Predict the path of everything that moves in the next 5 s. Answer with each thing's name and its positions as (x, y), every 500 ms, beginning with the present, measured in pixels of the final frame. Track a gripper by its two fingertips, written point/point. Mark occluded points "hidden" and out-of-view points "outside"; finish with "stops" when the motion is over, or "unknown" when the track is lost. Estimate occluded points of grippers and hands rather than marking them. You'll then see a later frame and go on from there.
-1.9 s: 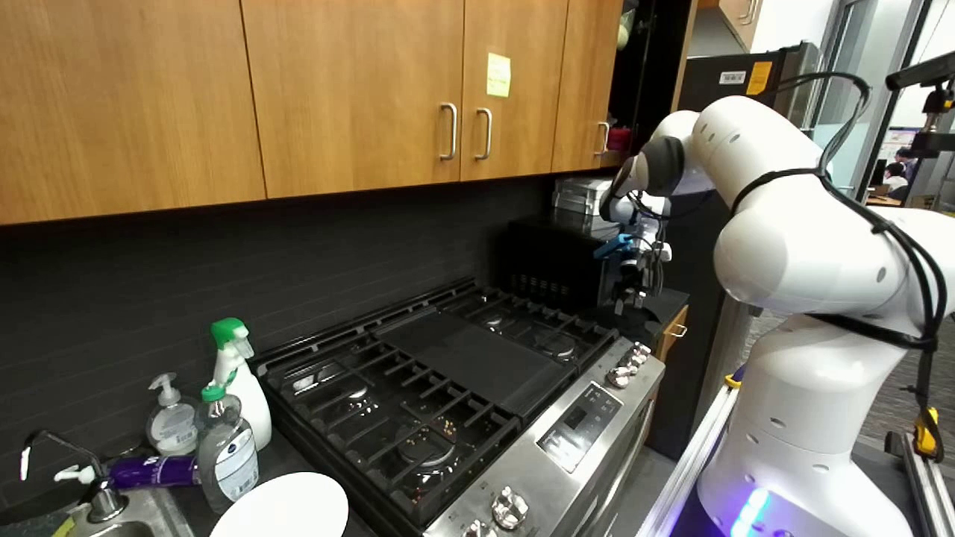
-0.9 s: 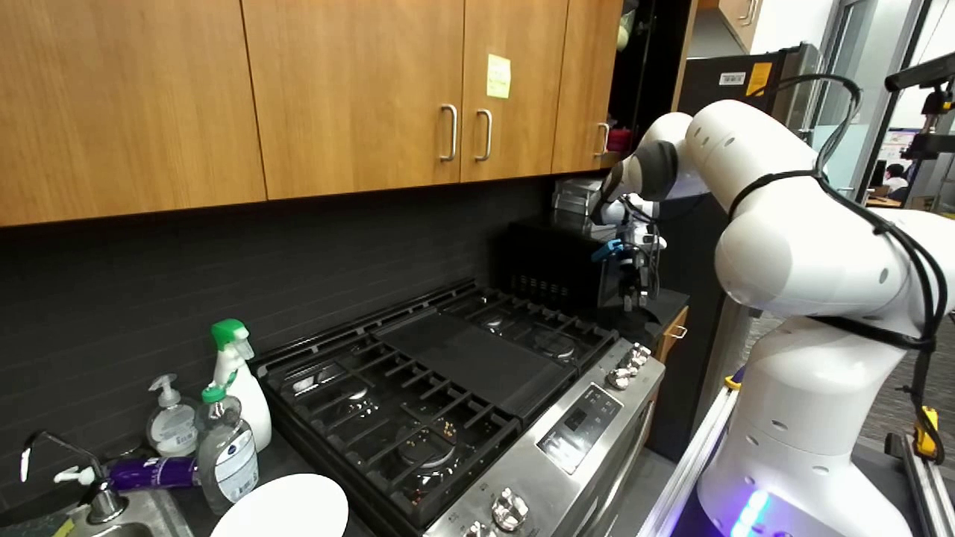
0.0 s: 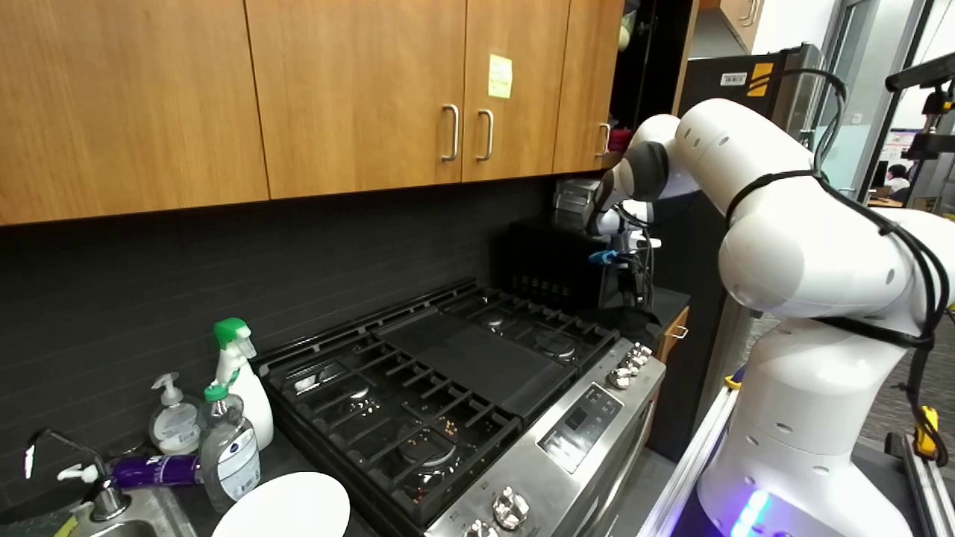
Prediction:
gripper: (640, 307)/(628, 304) (637, 317)/(627, 309) (639, 319)/(630, 310) (639, 324)/(631, 316) (653, 335)/(651, 333) (656, 339)/(654, 337) (656, 339)/(652, 334) (653, 335)/(651, 334) (656, 336)/(655, 336) (651, 332)/(651, 331) (670, 281)/(670, 281)

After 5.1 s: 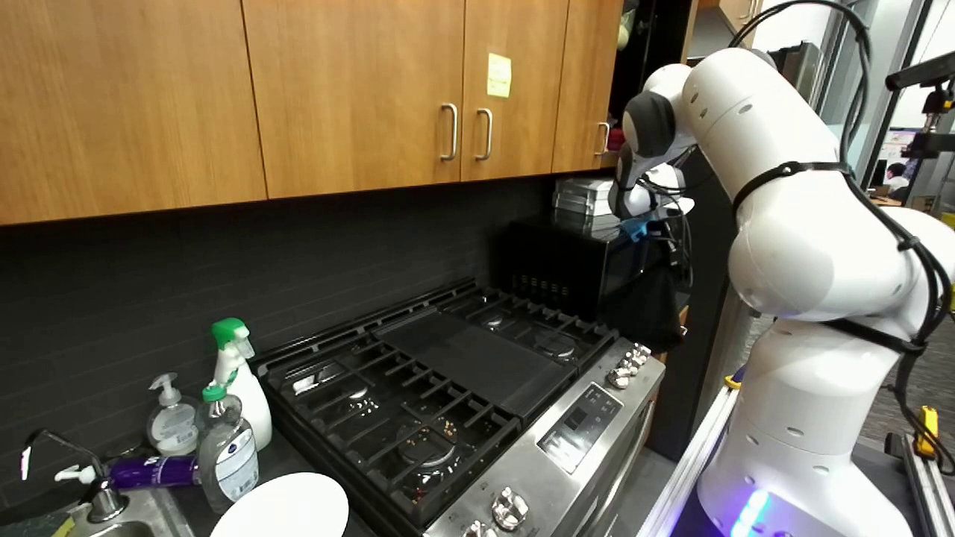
black cloth: (645, 312) (648, 293) (657, 282) (660, 275) (657, 269) (666, 256) (640, 258) (636, 259) (635, 263) (634, 266) (643, 274)
gripper: (674, 270)/(674, 270) (671, 244)/(670, 244) (681, 212)/(680, 212) (676, 187)/(675, 187) (678, 194)/(678, 193) (677, 154)/(677, 154) (644, 149)/(643, 149) (634, 167)/(634, 167) (626, 172)/(626, 171) (650, 184)/(650, 183) (666, 199)/(666, 199)

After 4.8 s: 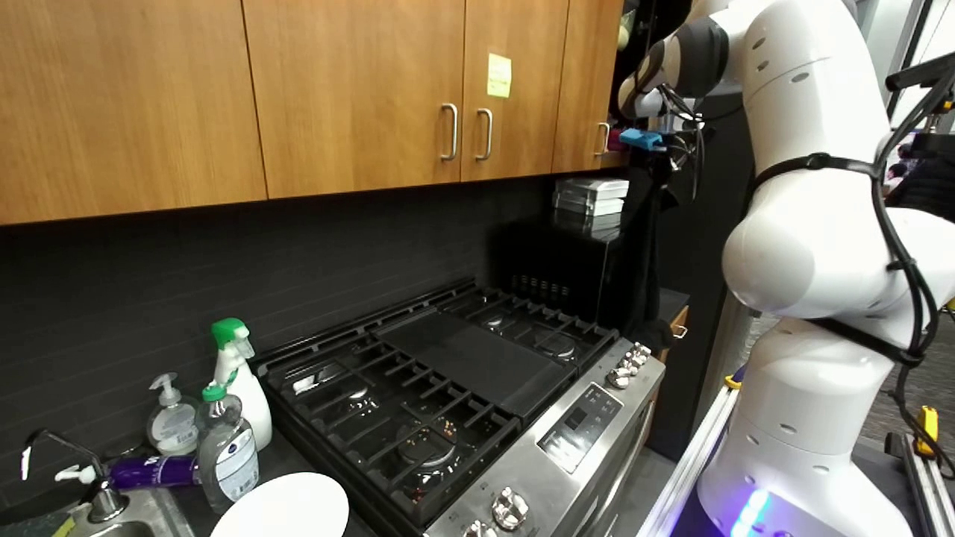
black cloth: (640, 272) (647, 277) (654, 272) (653, 252) (628, 259) (623, 275) (619, 298) (622, 303) (614, 295) (608, 287) (600, 289)
gripper: (660, 194)/(660, 194) (670, 202)/(669, 202) (675, 192)/(675, 192) (665, 147)/(664, 147) (637, 150)/(636, 150) (646, 193)/(645, 193) (643, 235)/(642, 235) (639, 243)/(638, 242) (614, 226)/(613, 226) (603, 210)/(602, 209) (581, 199)/(580, 199)

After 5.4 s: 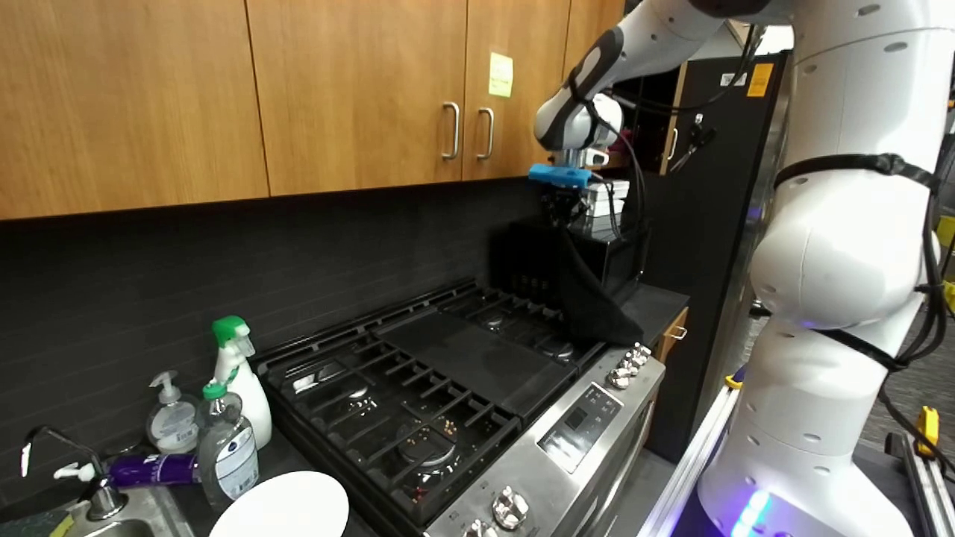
black cloth: (591, 297) (584, 316) (582, 323) (582, 324) (582, 325) (582, 325) (582, 326) (583, 326) (585, 325) (588, 324) (593, 321)
gripper: (561, 236)/(560, 236) (555, 285)/(554, 284) (565, 315)/(562, 315) (576, 315)/(558, 312) (599, 313)/(567, 311) (601, 314)/(570, 312) (592, 308)/(561, 305) (596, 322)/(565, 321) (587, 330)/(567, 330) (580, 325)/(575, 325) (586, 310)/(581, 310)

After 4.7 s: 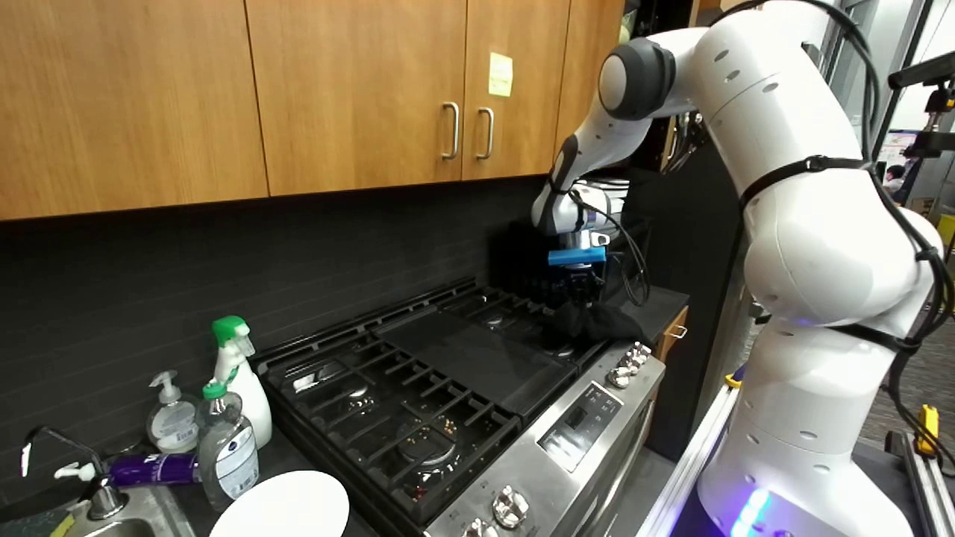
black cloth: (589, 324) (589, 320) (577, 318) (566, 316) (556, 326) (560, 349) (563, 362) (551, 361) (544, 355) (528, 354) (518, 353)
gripper: (585, 315)/(581, 315) (581, 310)/(577, 310) (547, 306)/(543, 306) (540, 303)/(535, 304) (524, 307)/(519, 307) (561, 362)/(556, 362) (565, 374)/(560, 375) (526, 371)/(522, 373) (504, 363)/(500, 365) (467, 354)/(463, 356) (445, 341)/(441, 343)

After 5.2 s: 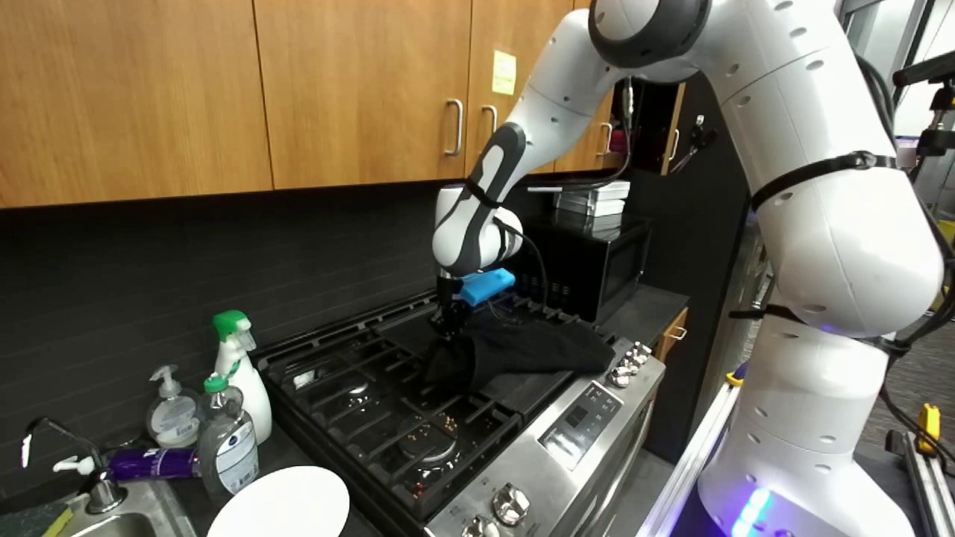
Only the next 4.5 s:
black cloth: (515, 352) (521, 352) (525, 352) (526, 351) (528, 348) (513, 342) (499, 339) (508, 343) (525, 351) (536, 355)
gripper: (453, 346)/(450, 348) (473, 352)/(468, 354) (480, 350)/(468, 353) (489, 346)/(471, 351) (485, 343)/(480, 344) (454, 329)/(450, 330) (425, 328)/(421, 330) (446, 331)/(442, 332) (490, 348)/(485, 348) (522, 362)/(517, 363)

